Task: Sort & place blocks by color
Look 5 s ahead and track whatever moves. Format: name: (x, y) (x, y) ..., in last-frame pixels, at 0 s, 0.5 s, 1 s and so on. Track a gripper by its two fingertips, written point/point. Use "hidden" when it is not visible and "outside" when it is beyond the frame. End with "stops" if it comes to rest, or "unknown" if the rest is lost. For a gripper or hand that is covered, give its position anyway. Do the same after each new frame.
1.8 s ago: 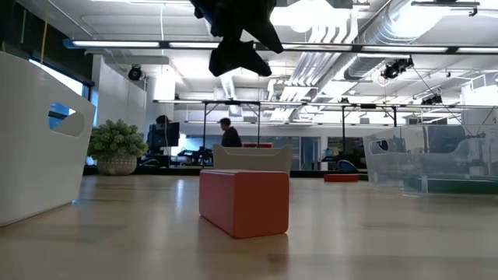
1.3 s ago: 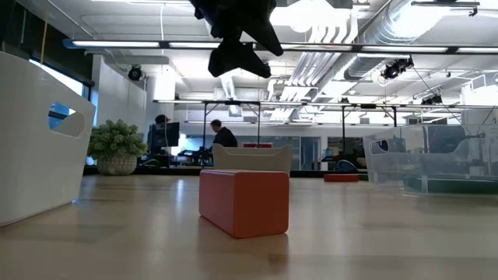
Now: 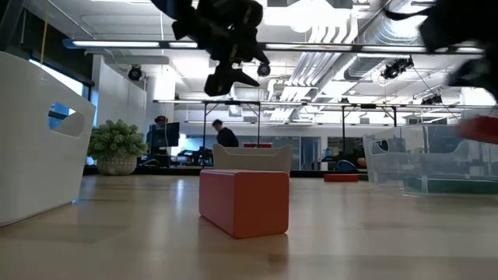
flat red block: (487, 130) (359, 110) (310, 97) (291, 88) (281, 84) (273, 79) (273, 80) (271, 83) (258, 84) (209, 52) (116, 25)
robot's left gripper: (257, 85)/(266, 66) (252, 90)/(261, 74) (252, 90)/(261, 74) (263, 81)/(273, 63) (263, 86)/(275, 69) (263, 88)/(275, 72) (264, 87)/(273, 76) (268, 82)/(270, 80) (253, 91)/(255, 89) (216, 55)/(218, 52) (118, 31)/(120, 27)
robot's right gripper: outside (361, 117)/(363, 118) (316, 106)/(320, 106) (300, 98)/(301, 97) (286, 92)/(287, 91) (281, 89)/(281, 87) (280, 89)/(281, 88) (281, 89)/(281, 88) (287, 93)/(289, 90) (290, 95)/(291, 91) (286, 93)/(288, 90)

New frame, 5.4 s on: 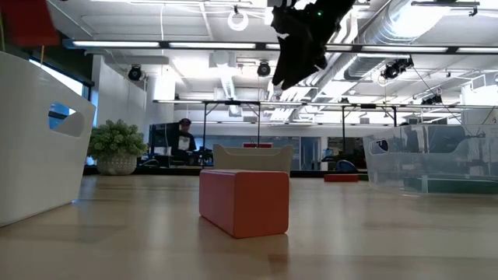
flat red block: (27, 16) (2, 40) hidden hidden hidden hidden hidden hidden hidden hidden hidden
robot's left gripper: (36, 17)/(35, 12) outside outside outside (1, 119)/outside (61, 53)/(44, 37) (158, 36)/(159, 26) (186, 58)/(189, 54) (188, 74)/(194, 72) (195, 78)/(201, 77) (196, 79)/(203, 78)
robot's right gripper: (274, 85)/(283, 89) (271, 69)/(283, 85) (278, 57)/(291, 77) (287, 41)/(302, 67) (301, 22)/(315, 55) (296, 44)/(307, 64) (315, 87)/(315, 93) (324, 110)/(319, 112) (334, 121)/(338, 124) (347, 134)/(357, 136) (363, 161)/(372, 161)

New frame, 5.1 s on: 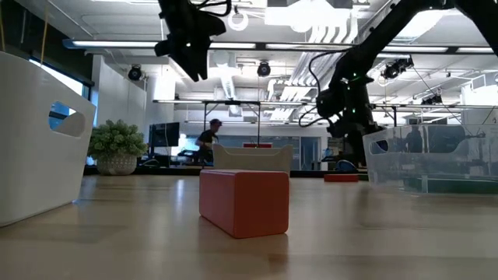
flat green block: (368, 177) (369, 177) (370, 177) (371, 170) (364, 141) (357, 109) (386, 108) (445, 131) (458, 152) (460, 166) (461, 173)
robot's left gripper: (196, 79)/(203, 78) (195, 80)/(202, 80) (195, 81)/(201, 80) (194, 81)/(201, 80) (195, 81)/(202, 80) (199, 81)/(205, 78) (205, 75)/(209, 71) (207, 63)/(211, 57) (204, 53)/(208, 44) (199, 48)/(208, 37) (214, 44)/(229, 24)
robot's right gripper: (365, 166)/(374, 165) (364, 174)/(373, 172) (372, 182)/(380, 180) (377, 181)/(380, 180) (364, 144)/(367, 144) (355, 106)/(358, 108) (385, 105)/(388, 107) (448, 135)/(450, 135) (465, 154)/(467, 153) (476, 169)/(475, 168) (475, 169)/(470, 168)

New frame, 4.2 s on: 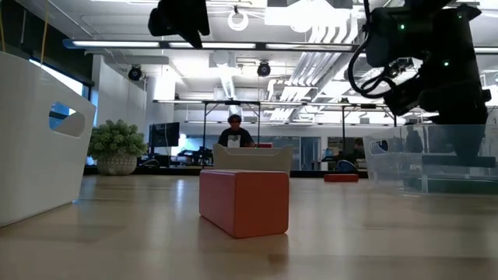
flat green block: (459, 161) (460, 169) (461, 176) (462, 184) stops
robot's left gripper: (202, 50)/(208, 41) (199, 46)/(209, 33) (220, 46)/(237, 25) (235, 42)/(250, 19) (253, 22)/(255, 0) outside (286, 24)/(261, 20) (280, 72)/(240, 76) (268, 124)/(216, 132) (264, 170)/(213, 183) (258, 187)/(209, 200)
robot's right gripper: (469, 164)/(470, 163) (476, 169)/(474, 168) (475, 169)/(468, 169) (483, 169)/(470, 169) outside/(491, 166) (435, 123)/(433, 126) (382, 88)/(390, 94) (377, 88)/(389, 94) (374, 87)/(388, 94) (371, 87)/(385, 94) (369, 87)/(383, 94)

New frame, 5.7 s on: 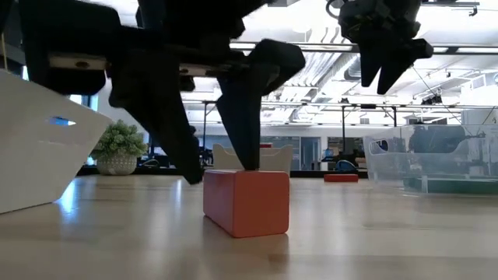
thick orange block: (246, 202) (246, 202) (246, 202) (246, 201) (245, 196) (244, 199) (246, 199) (258, 167) (273, 128) (271, 118) (263, 121)
robot's left gripper: (257, 178)/(213, 191) (254, 163)/(211, 174) (295, 109)/(252, 118) (296, 150)/(245, 165) (285, 180)/(233, 196) (282, 196)/(233, 213) (267, 202)/(243, 210) (271, 166)/(252, 170) (284, 119)/(277, 120) (271, 120)/(270, 122) (260, 118)/(263, 119)
robot's right gripper: (367, 87)/(381, 94) (365, 88)/(379, 94) (365, 88)/(379, 94) (366, 88)/(379, 94) (365, 87)/(379, 94) (365, 87)/(379, 94) (364, 87)/(379, 94) (364, 88)/(377, 94) (352, 100)/(362, 101) (341, 108)/(347, 109) (333, 107)/(335, 109)

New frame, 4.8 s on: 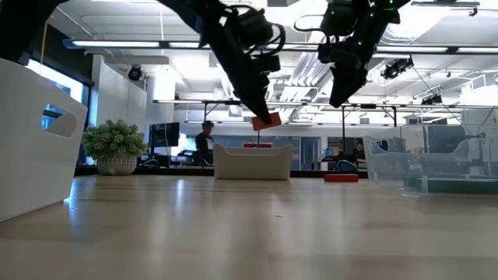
flat red block: (342, 178) (342, 178) (342, 178) (342, 178) (342, 178) (342, 177) (342, 176) (338, 162) (328, 128) (317, 94) (300, 54)
robot's left gripper: (265, 119)/(266, 120) (257, 118)/(262, 118) (262, 125)/(268, 125) (258, 128)/(264, 127) (256, 127)/(266, 126) (251, 84)/(259, 81) (229, 55)/(236, 49) (227, 57)/(234, 51) (228, 56)/(235, 49) (236, 44)/(239, 34) (243, 20)/(242, 4)
robot's right gripper: (331, 106)/(335, 108) (325, 105)/(328, 106) (328, 121)/(329, 123) (338, 148)/(336, 148) (346, 158)/(341, 157) (347, 165)/(339, 164) (354, 183)/(346, 181) (354, 182)/(352, 182) (353, 164)/(352, 164) (335, 117)/(335, 118) (309, 64)/(309, 66)

